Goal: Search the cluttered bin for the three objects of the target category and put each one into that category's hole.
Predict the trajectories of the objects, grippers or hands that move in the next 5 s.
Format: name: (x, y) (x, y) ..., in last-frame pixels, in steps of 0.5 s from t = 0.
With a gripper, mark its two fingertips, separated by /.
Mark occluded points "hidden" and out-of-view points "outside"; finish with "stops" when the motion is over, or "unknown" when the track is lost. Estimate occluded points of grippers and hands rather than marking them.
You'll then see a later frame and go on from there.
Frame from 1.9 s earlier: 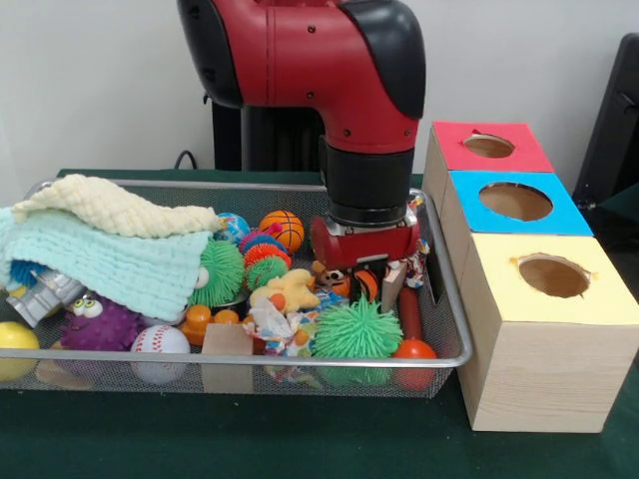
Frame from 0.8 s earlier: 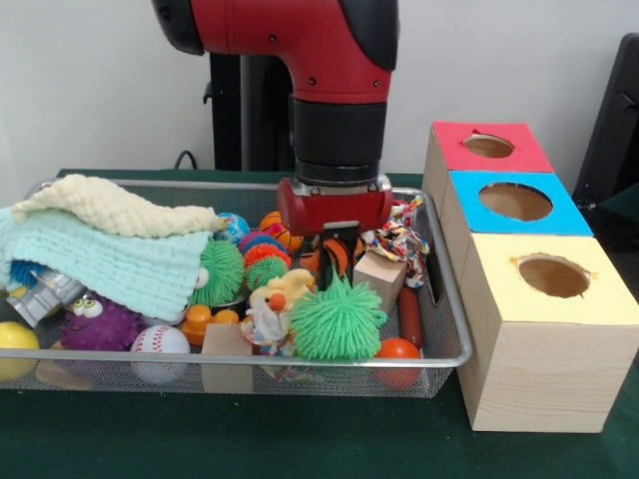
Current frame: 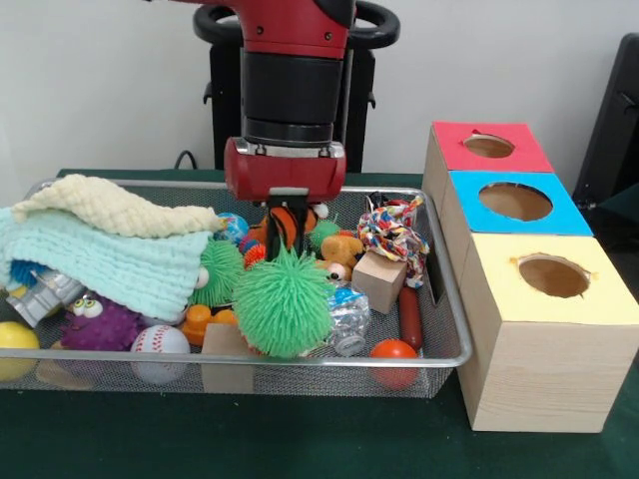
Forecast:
green puffer ball with eyes: (284, 305) (245, 300) (196, 271) (164, 242) (140, 223) (153, 203) (172, 182) (154, 207) (167, 204) stops
striped plush tiger: (287, 225) (255, 218) (210, 191) (180, 163) (160, 145) (170, 127) (184, 108) (232, 191) (255, 209) stops
crumpled colourful paper: (276, 331) (268, 324) (291, 336) (286, 340) stops
gripper: (279, 269)/(279, 269) (247, 265)/(247, 265) (199, 238)/(199, 238) (163, 202)/(163, 202) (138, 192)/(138, 192) (156, 170)/(156, 170) (172, 151)/(172, 151) (180, 134)/(141, 132) (175, 133)/(137, 130) (176, 147)/(136, 146) (205, 170)/(163, 172)

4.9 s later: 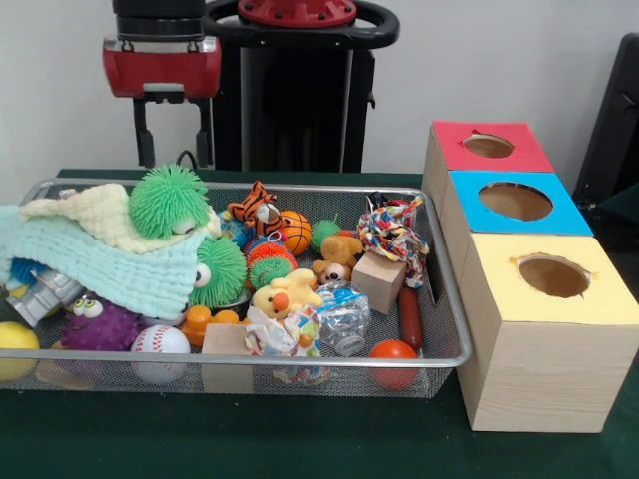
green puffer ball with eyes: (169, 203) (169, 203) (169, 203) (170, 203) (170, 203) (174, 202) (197, 197) (211, 198) stops
gripper: (198, 167)/(156, 168) (232, 176)/(192, 180) (281, 181)/(242, 186) (334, 187)/(298, 194) (362, 213)/(329, 221) (345, 248)/(311, 255) (318, 260)/(283, 266) (316, 261)/(281, 266) (321, 264)/(285, 269) (341, 280)/(307, 287) (346, 298)/(312, 304)

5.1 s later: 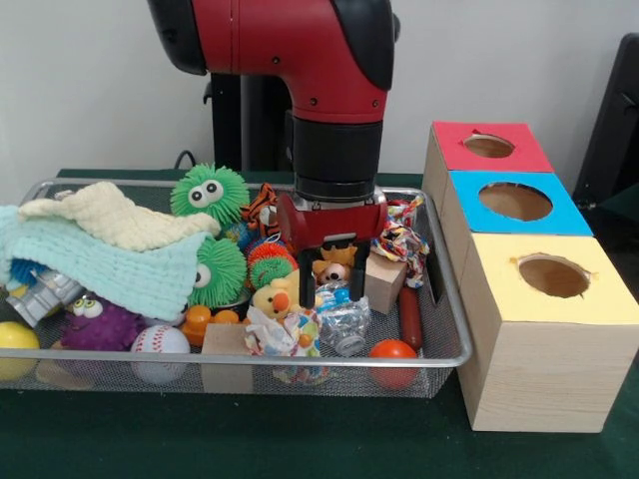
crumpled colourful paper: (285, 341) (285, 341) (285, 342) (293, 338) (309, 333) (310, 332) (310, 332) (310, 332) (309, 330) (311, 329) (307, 333)
gripper: (346, 298)/(312, 304) (346, 305)/(312, 312) (340, 319)/(304, 326) (349, 339)/(314, 348) (374, 338)/(341, 349) (381, 338)/(348, 349) (377, 336)/(344, 348) (376, 335)/(344, 346) (378, 323)/(347, 334) (374, 314)/(343, 325) (376, 323)/(346, 334)

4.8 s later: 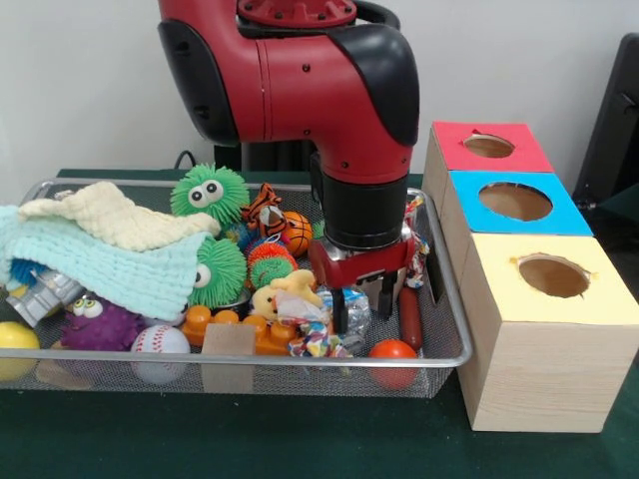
crumpled colourful paper: (312, 328) (297, 343) (292, 343) (290, 342) (287, 342) (250, 335) (223, 331) (215, 327) (230, 352) (234, 352) (237, 352)
yellow plush duck: (286, 295) (285, 293) (285, 298) (286, 300) (284, 300) (270, 306) (257, 306) (252, 300) (258, 293) stops
crushed clear plastic bottle: (343, 319) (350, 328) (347, 329) (345, 329) (340, 329) (325, 325) (317, 331) (316, 338) stops
wooden cube: (228, 357) (228, 357) (228, 357) (228, 357) (228, 357) (209, 357) (187, 355) (177, 352) (180, 347) (186, 348) (190, 348)
white baseball: (160, 354) (160, 354) (160, 354) (160, 354) (160, 354) (152, 354) (135, 353) (122, 352) (124, 352) (130, 353) (134, 354)
purple spiky toy: (101, 331) (101, 331) (101, 331) (101, 331) (101, 331) (97, 331) (89, 328) stops
gripper: (377, 320)/(346, 331) (372, 339)/(341, 351) (361, 358)/(330, 369) (361, 357)/(330, 369) (354, 355)/(323, 365) (309, 350)/(275, 358) (257, 343)/(221, 348) (252, 344)/(215, 346) (240, 327)/(204, 320) (215, 310)/(182, 298) (175, 300)/(143, 287)

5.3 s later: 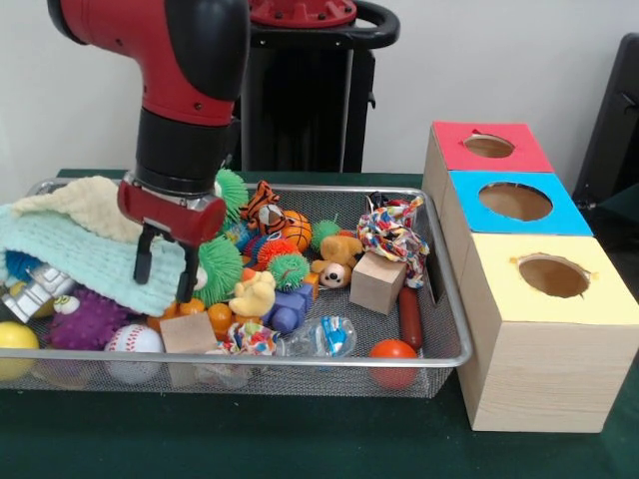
yellow plush duck: (254, 295) (254, 295) (254, 295) (254, 295) (254, 295) (254, 295) (254, 295) (254, 295) (254, 295) (262, 296) (269, 298)
gripper: (172, 293)/(141, 279) (174, 270)/(147, 255) (225, 264)/(201, 248) (285, 269)/(262, 252) (282, 279)/(261, 261) (290, 264)/(270, 244) (288, 247)/(268, 228) (272, 250)/(253, 231) (261, 287)/(241, 269) (284, 304)/(263, 287) (341, 295)/(318, 278)

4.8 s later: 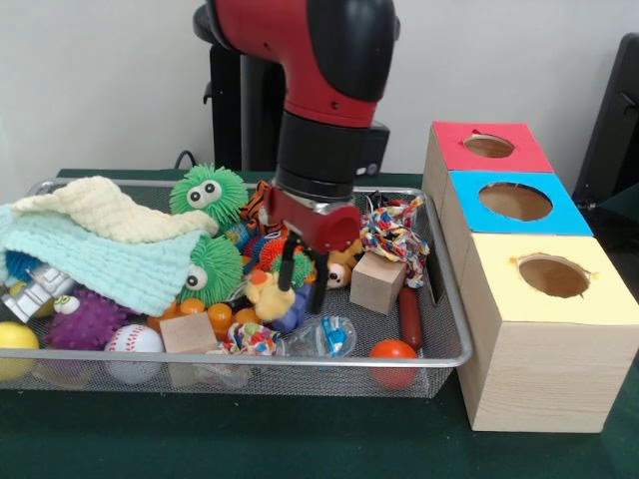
yellow plush duck: (270, 296) (269, 300) (269, 300) (269, 300) (269, 300) (269, 300) (269, 300) (269, 300) (269, 300) (271, 304) (275, 309)
gripper: (308, 304)/(285, 286) (358, 286)/(333, 270) (355, 275)/(330, 258) (321, 265)/(300, 246) (292, 249)/(278, 228) (264, 243)/(255, 222) (214, 267)/(211, 246) (223, 280)/(219, 260) (240, 283)/(234, 263) (251, 290)/(244, 270) (267, 308)/(258, 288)

